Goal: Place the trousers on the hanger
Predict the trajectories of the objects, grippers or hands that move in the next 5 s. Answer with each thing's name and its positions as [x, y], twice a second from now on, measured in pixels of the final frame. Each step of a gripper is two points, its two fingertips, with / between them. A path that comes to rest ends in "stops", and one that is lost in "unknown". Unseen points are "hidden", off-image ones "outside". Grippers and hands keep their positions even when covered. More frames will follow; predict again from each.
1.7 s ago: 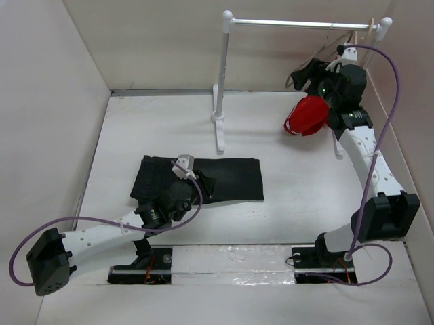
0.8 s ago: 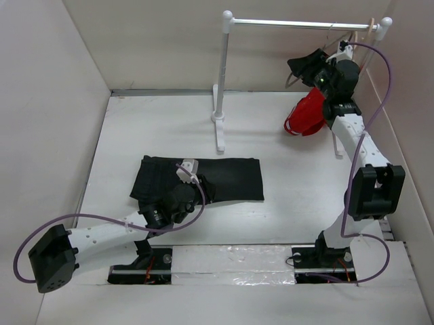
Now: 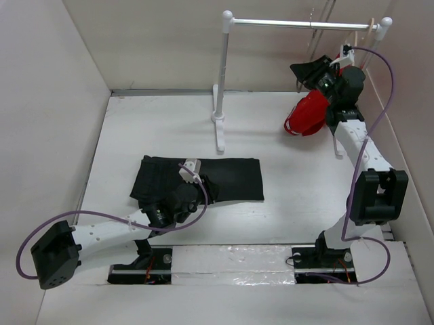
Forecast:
grey hanger: [315, 42] [303, 48] [293, 69] [277, 108] [270, 116] [267, 123] [270, 128] [264, 150] [259, 172] [259, 181] [260, 182]
robot's left gripper: [215, 184]/[220, 184] [223, 169]/[231, 170] [231, 153]/[243, 155] [257, 134]/[270, 136] [260, 140]/[272, 141] [261, 140]/[271, 141] [265, 142]/[268, 142] [260, 155]/[261, 155] [258, 183]/[260, 183] stops
robot's right gripper: [292, 66]/[294, 67] [289, 79]/[290, 80] [288, 93]/[289, 93] [274, 143]/[275, 143] [271, 150]/[272, 149] [269, 156]/[271, 156] [264, 164]/[265, 164] [264, 174]/[274, 170] [272, 183]/[272, 183] [259, 184]/[260, 184] [256, 182]/[260, 181]

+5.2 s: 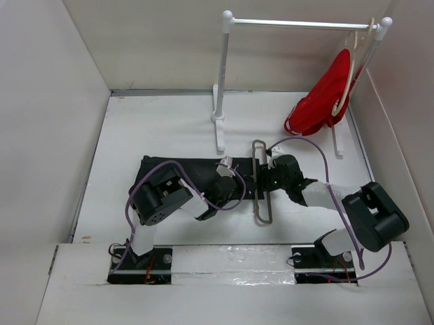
black trousers: [198, 180] [198, 180] [198, 180] [231, 177] [237, 174] [244, 173] [244, 176] [250, 182] stops
grey hanger: [260, 181] [260, 181] [258, 180] [253, 184] [243, 181] [239, 183] [237, 182] [244, 180] stops
robot's left gripper: [257, 185]/[258, 184] [257, 184]/[258, 183] [255, 184]/[256, 183] [250, 185]/[251, 185] [238, 181]/[239, 180] [234, 183]/[235, 182] [233, 181]/[235, 181] [241, 180]/[243, 179] [242, 179]/[244, 179] stops
robot's right gripper: [255, 182]/[260, 181] [255, 182]/[260, 181] [257, 180]/[257, 180] [287, 170]/[287, 170] [299, 174]/[299, 174] [306, 167]/[306, 167] [308, 175]/[308, 175] [279, 172]/[279, 172] [240, 178]/[247, 175] [240, 174]/[246, 173] [239, 175]/[242, 174]

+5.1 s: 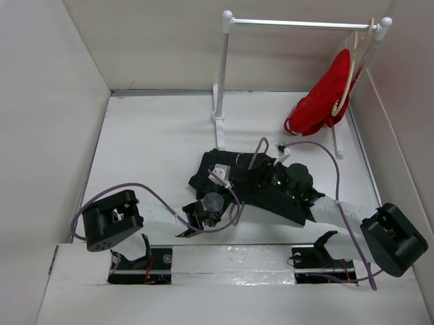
black trousers: [250, 184] [251, 165] [250, 144] [257, 111] [266, 94] [276, 85] [280, 82] [285, 81] [288, 80] [280, 87] [282, 84]
grey hanger: [248, 179] [250, 157] [245, 127] [252, 89] [261, 68] [273, 58] [278, 58] [282, 57] [285, 56] stops
robot's left gripper: [245, 179]/[247, 180] [236, 164]/[249, 168] [211, 161]/[221, 163] [183, 167]/[192, 167] [176, 175]/[185, 173] [181, 177]/[190, 176] [182, 177]/[192, 176] [185, 177]/[195, 176] [185, 177]/[196, 176] [184, 173]/[202, 171] [174, 165]/[194, 163]
robot's right gripper: [239, 173]/[242, 173] [243, 148]/[246, 148] [239, 117]/[242, 118] [249, 67]/[251, 69] [257, 53]/[259, 55] [270, 40]/[272, 43] [274, 43]/[275, 46] [280, 40]/[281, 42] [283, 42]/[285, 45] [289, 39]/[296, 46] [287, 77]/[299, 78]

